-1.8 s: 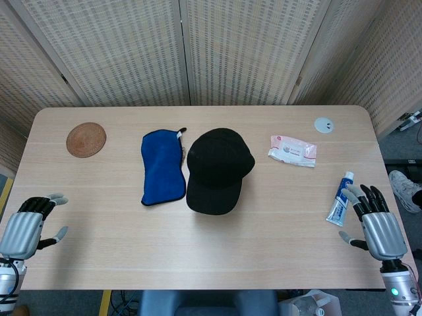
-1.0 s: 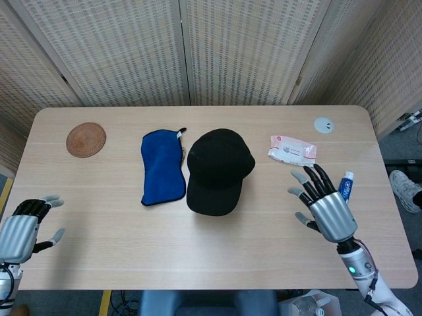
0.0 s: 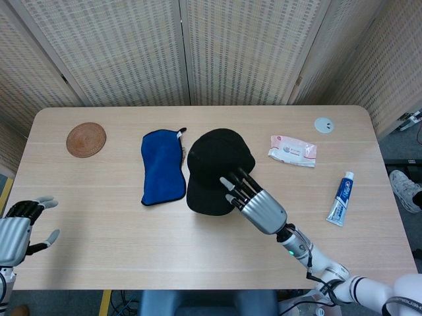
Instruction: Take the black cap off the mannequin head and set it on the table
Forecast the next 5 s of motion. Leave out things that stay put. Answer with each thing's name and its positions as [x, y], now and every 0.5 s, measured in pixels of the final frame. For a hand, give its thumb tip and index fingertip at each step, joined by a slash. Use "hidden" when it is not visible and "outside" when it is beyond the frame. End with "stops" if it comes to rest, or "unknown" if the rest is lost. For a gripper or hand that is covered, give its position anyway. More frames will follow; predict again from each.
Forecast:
black cap: [218, 171] [218, 171] [214, 169] [214, 168] [217, 163] [219, 156] [229, 137] [249, 122] [276, 131] [282, 153] [271, 170]
left robot hand: [59, 230]/[57, 203] [61, 233]/[61, 205] [63, 234]/[64, 206] [64, 234]/[65, 207] [64, 234]/[65, 206] [64, 233]/[64, 205] [64, 232]/[64, 204] [64, 232]/[65, 204] [68, 232]/[69, 205] [70, 233]/[72, 206] [71, 233]/[73, 206]
right robot hand: [232, 207]/[226, 196] [218, 205]/[214, 197] [216, 201]/[216, 203] [216, 200]/[216, 202] [219, 195]/[219, 195] [222, 186]/[222, 186] [232, 168]/[231, 168] [253, 155]/[252, 154] [280, 163]/[279, 162] [286, 181]/[284, 179] [276, 194]/[275, 192]

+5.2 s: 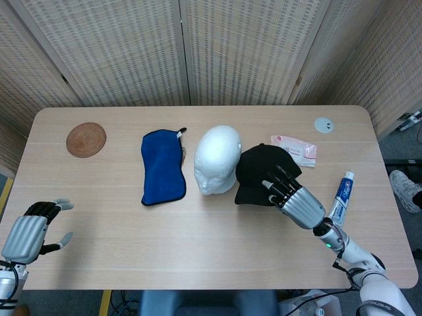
black cap: [266, 175] [274, 175] [281, 176] [282, 183] [282, 190] [280, 192] [283, 189] [286, 177] [275, 173] [274, 186] [274, 186]
right robot hand: [272, 198]/[270, 197] [276, 198]/[275, 196] [285, 202]/[274, 183] [290, 213]/[276, 186] [286, 221]/[271, 196] [282, 225]/[267, 199] [288, 225]/[278, 190] [289, 215]/[286, 177] [279, 210]/[273, 172] [287, 217]/[281, 179] [311, 213]/[310, 173]

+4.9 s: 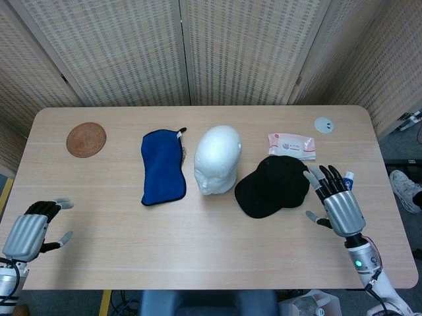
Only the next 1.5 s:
right robot hand: [307, 212]/[304, 172] [330, 216]/[333, 174] [343, 223]/[350, 178] [342, 228]/[349, 182]

